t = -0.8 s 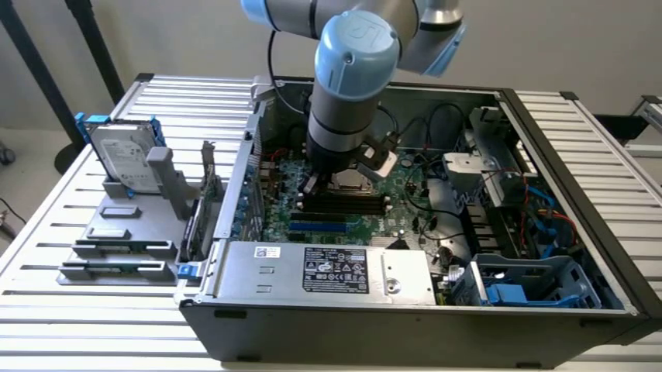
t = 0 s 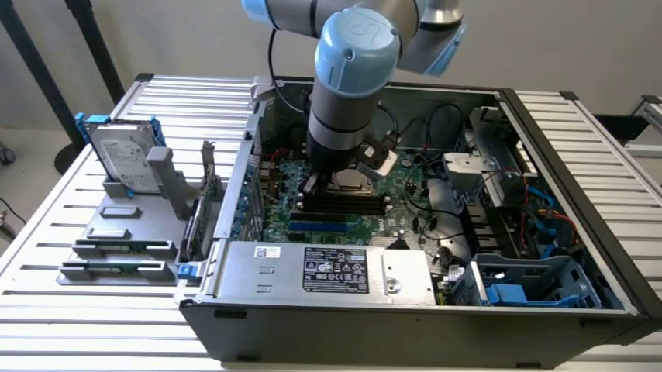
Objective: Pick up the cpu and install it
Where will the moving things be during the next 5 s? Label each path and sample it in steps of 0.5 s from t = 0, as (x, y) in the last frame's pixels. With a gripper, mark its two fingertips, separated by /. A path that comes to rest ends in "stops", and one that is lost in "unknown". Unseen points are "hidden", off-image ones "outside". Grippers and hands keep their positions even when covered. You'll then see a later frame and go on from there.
gripper: (323, 191)/(323, 191) (322, 188)/(323, 188) (322, 183)/(322, 182) (321, 179)/(321, 178) (319, 176)/(320, 176) stops

